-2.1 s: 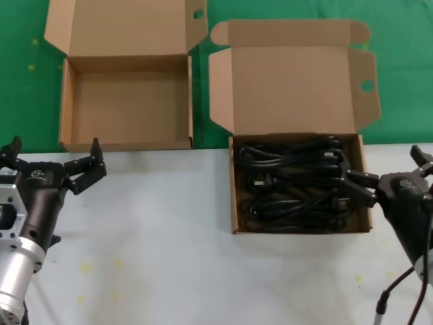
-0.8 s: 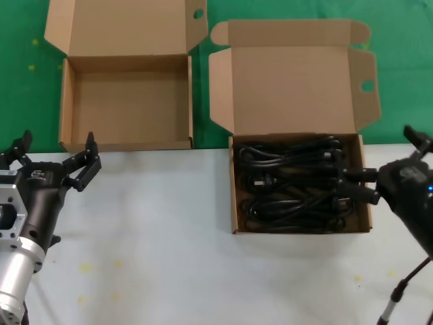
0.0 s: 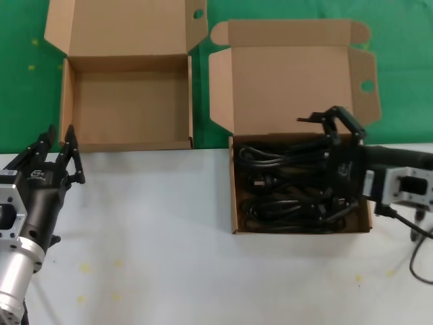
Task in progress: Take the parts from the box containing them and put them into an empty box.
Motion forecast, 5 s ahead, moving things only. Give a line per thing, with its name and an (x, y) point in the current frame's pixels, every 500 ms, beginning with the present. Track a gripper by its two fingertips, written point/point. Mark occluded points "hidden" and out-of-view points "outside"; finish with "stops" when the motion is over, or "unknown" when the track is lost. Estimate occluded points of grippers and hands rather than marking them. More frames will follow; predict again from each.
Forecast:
bundled black power cord: (289, 154) (289, 154) (289, 154) (289, 154) (289, 154) (289, 154) (289, 154) (289, 153) (289, 149) (282, 136) (239, 102)
robot's right gripper: (293, 199)/(300, 125) (299, 196)/(287, 133) (298, 189)/(289, 146) (289, 177)/(286, 159) (288, 163)/(286, 156) (290, 142)/(289, 137) (293, 168)/(292, 160) (290, 172)/(286, 149) (285, 164)/(282, 149) (287, 147)/(285, 137) (240, 108)/(238, 98)

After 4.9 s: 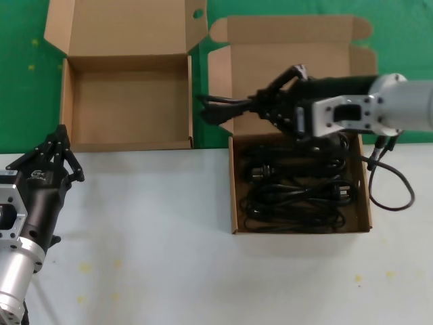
bundled black power cord: (259, 106) (166, 88) (119, 80) (125, 85) (129, 89) stops
robot's left gripper: (58, 127)/(63, 127) (58, 127)/(63, 127) (58, 127)/(63, 127) (58, 127)/(63, 127) (58, 127)/(64, 127) (54, 127)/(67, 128) (41, 129)/(78, 130) (26, 134)/(90, 135) (20, 136)/(94, 138) stops
robot's right gripper: (254, 112)/(253, 103) (164, 96)/(163, 86) (124, 86)/(122, 72) (176, 62)/(178, 29) (236, 70)/(253, 6) (236, 85)/(271, 12) (246, 95)/(298, 32) (268, 107)/(330, 61) (300, 127)/(367, 99) (332, 152)/(401, 139) (333, 153)/(403, 141)

